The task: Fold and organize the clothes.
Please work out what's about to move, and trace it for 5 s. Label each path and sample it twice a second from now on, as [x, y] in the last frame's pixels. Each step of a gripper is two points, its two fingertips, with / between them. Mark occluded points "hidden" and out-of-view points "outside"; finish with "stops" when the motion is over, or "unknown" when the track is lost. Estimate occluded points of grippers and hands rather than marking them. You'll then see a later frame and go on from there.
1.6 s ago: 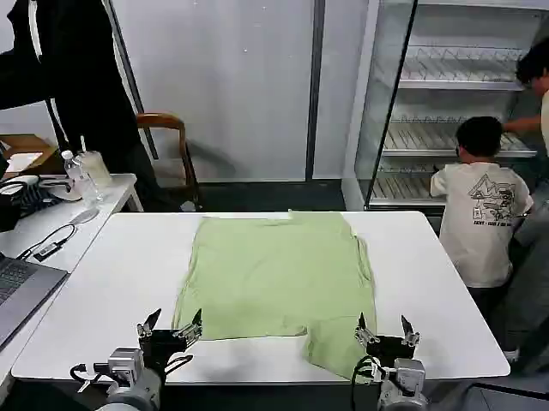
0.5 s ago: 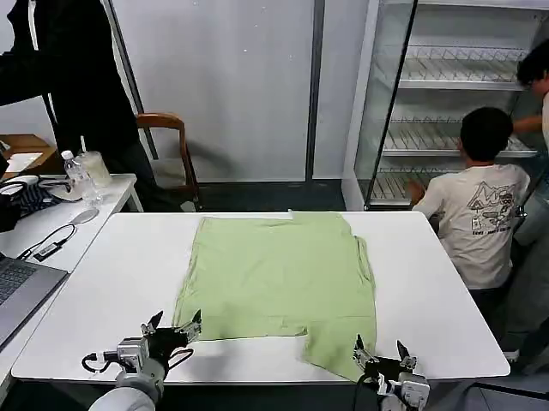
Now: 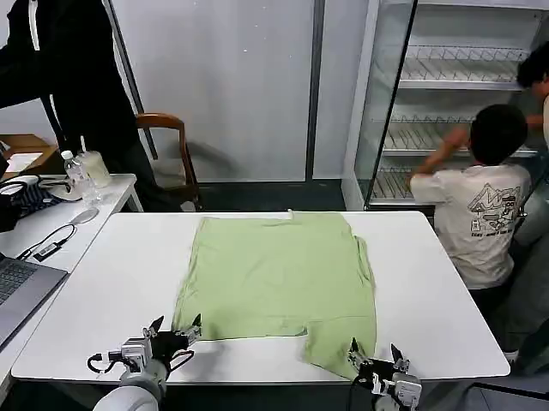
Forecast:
green T-shirt: [281, 283] [281, 283] [281, 283] [281, 283] [284, 283] [286, 285] [286, 280] [285, 270] [285, 260] [285, 254] [286, 253]
robot's left gripper: [168, 318]/[199, 317] [168, 322]/[198, 320] [167, 327]/[197, 324] [178, 327]/[188, 326] [186, 327]/[186, 327] [187, 328]/[188, 328] [182, 312]/[183, 312] [186, 296]/[187, 296] [193, 282]/[193, 282] [199, 267]/[200, 267] [202, 263]/[203, 263]
robot's right gripper: [352, 338]/[385, 343] [350, 341]/[382, 346] [350, 347]/[382, 350] [369, 349]/[369, 349] [367, 349]/[367, 349] [366, 347]/[366, 347] [372, 321]/[372, 321] [373, 288]/[373, 288] [374, 268]/[374, 268] [374, 252]/[374, 252] [365, 259]/[365, 259]

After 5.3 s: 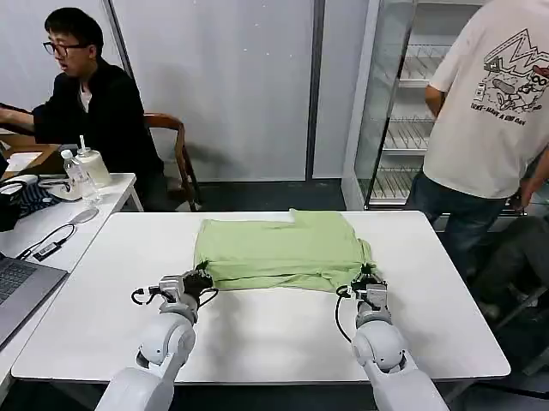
green T-shirt: [286, 253] [286, 253] [286, 253] [286, 253] [286, 253] [286, 254] [286, 258] [283, 275] [279, 297] [277, 315] [273, 320]
robot's left gripper: [193, 265]/[220, 263] [186, 258]/[213, 255] [188, 268]/[216, 267] [194, 277]/[222, 276] [191, 283]/[218, 282] [205, 285]/[206, 285] [204, 289]/[205, 289] [193, 307]/[194, 307] [177, 335]/[178, 335] [168, 357]/[169, 357] [147, 364]/[182, 362]
robot's right gripper: [349, 263]/[376, 263] [351, 256]/[379, 256] [360, 262]/[389, 263] [357, 271]/[385, 272] [351, 276]/[379, 278] [361, 281]/[361, 281] [364, 289]/[364, 289] [364, 309]/[364, 309] [372, 337]/[372, 337] [374, 361]/[374, 361] [351, 367]/[384, 368]

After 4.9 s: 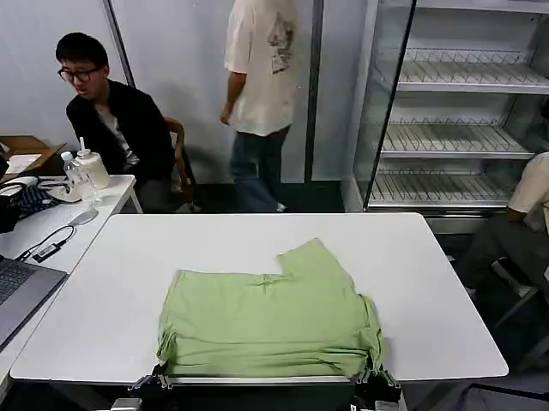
robot's left gripper: [165, 363]/[167, 363] [141, 362]/[176, 359] [130, 346]/[166, 343] [130, 339]/[166, 335] [130, 327]/[166, 325] [142, 305]/[173, 305] [155, 292]/[184, 292] [165, 285]/[193, 285] [169, 280]/[196, 281] [186, 285]/[187, 285] [186, 282]/[187, 282]
robot's right gripper: [369, 366]/[369, 366] [349, 369]/[382, 370] [349, 352]/[383, 352] [355, 327]/[390, 328] [357, 296]/[392, 297] [349, 270]/[379, 267] [328, 254]/[355, 248] [317, 250]/[341, 243] [313, 253]/[336, 246] [322, 258]/[322, 258] [323, 257]/[323, 257]

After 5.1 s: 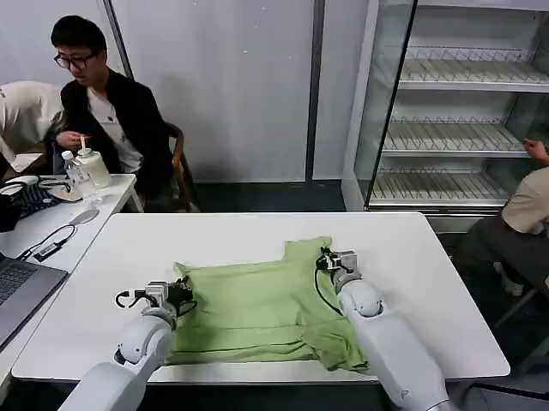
green T-shirt: [269, 310] [267, 309] [266, 309] [264, 310] [261, 313] [259, 317] [259, 321] [260, 326] [261, 329] stops
robot's left gripper: [187, 281]/[187, 281] [187, 272]/[187, 272] [187, 271]/[187, 271] [178, 274]/[178, 274] [177, 282]/[177, 282] [166, 290]/[167, 290] [164, 295]/[164, 295] [163, 303]/[164, 303] [164, 312]/[165, 312] [148, 322]/[180, 319] [143, 315]/[175, 311]
robot's right gripper: [324, 255]/[324, 255] [320, 241]/[320, 241] [313, 234]/[313, 234] [318, 248]/[318, 248] [327, 267]/[327, 267] [333, 265]/[333, 265] [346, 273]/[346, 273] [351, 295]/[351, 295] [355, 308]/[355, 308] [339, 312]/[370, 313] [340, 306]/[372, 308]

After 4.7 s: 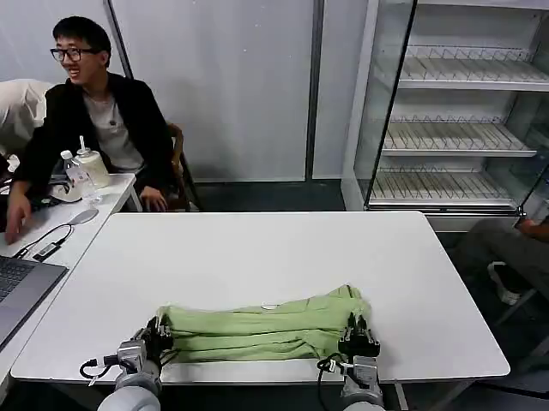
green T-shirt: [263, 331] [263, 331] [263, 331] [263, 331] [263, 331] [263, 331] [252, 329] [234, 325] [216, 318] [225, 318] [239, 318]
robot's left gripper: [145, 320]/[178, 316] [133, 302]/[167, 298] [135, 315]/[170, 310] [147, 333]/[180, 327] [150, 341]/[182, 334] [168, 337]/[170, 337] [166, 338]/[166, 338] [138, 313]/[139, 313] [118, 284]/[119, 284] [155, 286]/[156, 286] [192, 283]/[193, 283]
robot's right gripper: [338, 313]/[369, 314] [343, 294]/[375, 295] [356, 275]/[389, 277] [365, 268]/[399, 271] [368, 267]/[403, 270] [366, 266]/[402, 270] [363, 263]/[398, 266] [362, 263]/[397, 267] [361, 265]/[396, 269] stops

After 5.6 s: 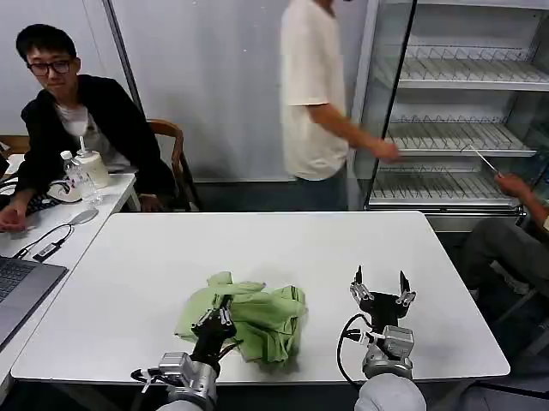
green T-shirt: [244, 319] [247, 321] [249, 323] [249, 325] [249, 325] [249, 325] [249, 325] [249, 325] [249, 325] [232, 314] [188, 287]
robot's left gripper: [227, 293]/[228, 293] [235, 297]/[266, 294] [250, 300]/[281, 299] [240, 287]/[272, 285] [185, 277]/[217, 274] [178, 305]/[207, 298] [187, 317]/[215, 309] [207, 322]/[207, 322] [206, 325]/[206, 325] [194, 316]/[195, 316] [144, 269]/[145, 269]

